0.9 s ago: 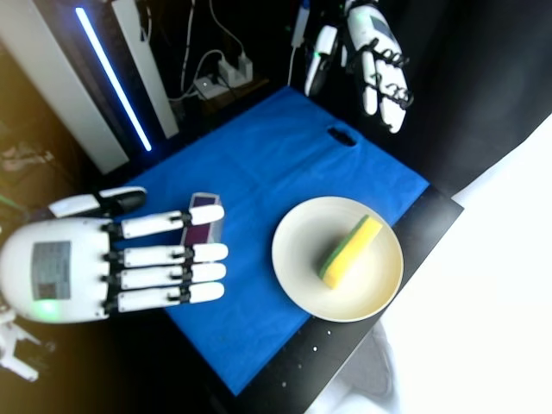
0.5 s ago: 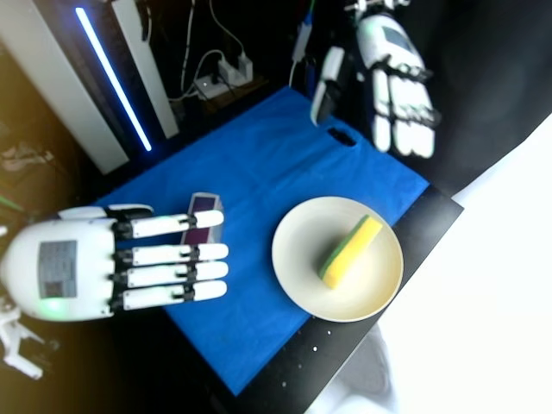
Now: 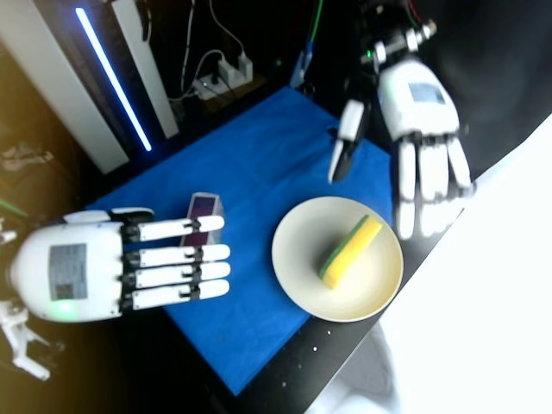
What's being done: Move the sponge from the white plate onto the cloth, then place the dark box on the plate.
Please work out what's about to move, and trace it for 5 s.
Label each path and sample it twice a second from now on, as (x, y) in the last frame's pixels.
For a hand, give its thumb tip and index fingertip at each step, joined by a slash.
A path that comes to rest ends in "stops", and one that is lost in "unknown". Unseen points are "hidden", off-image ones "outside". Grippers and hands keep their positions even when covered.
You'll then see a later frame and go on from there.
yellow and green sponge: (350, 251) (350, 251) (344, 243) (320, 180) (290, 111) (285, 130) (287, 136) stops
dark purple and white box: (201, 233) (201, 233) (201, 233) (201, 233) (201, 233) (201, 233) (201, 233) (201, 233) (209, 223) (219, 211) (229, 198)
left robot hand: (153, 215)/(222, 222) (155, 213)/(226, 223) (157, 210)/(228, 220) (159, 206)/(230, 218) (160, 199)/(232, 205) (159, 199)/(230, 206) (159, 199)/(230, 208) (161, 208)/(237, 215) (174, 204)/(244, 210) (189, 198)/(249, 201) (204, 191)/(255, 191)
right robot hand: (333, 181)/(405, 237) (340, 214)/(391, 265) (354, 213)/(379, 235) (336, 153)/(356, 166) (308, 92)/(315, 104) (304, 115)/(310, 130) (297, 107)/(324, 140) (294, 92)/(340, 116) (292, 90)/(344, 111) (292, 91)/(345, 113) (291, 92)/(346, 116)

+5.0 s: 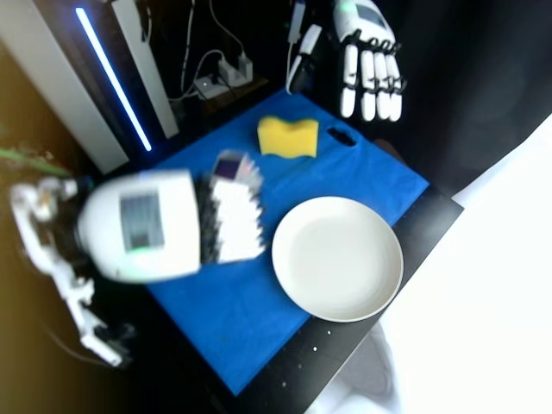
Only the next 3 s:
dark purple and white box: (229, 198) (324, 160) (345, 225) (343, 235) (345, 236) stops
left robot hand: (204, 191)/(255, 191) (302, 159)/(359, 154) (329, 225)/(381, 229) (332, 229)/(386, 234) (258, 203)/(299, 215) (183, 176)/(211, 197) (123, 155)/(141, 182)
right robot hand: (291, 92)/(346, 116) (284, 90)/(342, 114) (279, 96)/(335, 116) (273, 97)/(328, 116) (274, 77)/(352, 100) (274, 57)/(377, 84) (274, 41)/(397, 72)

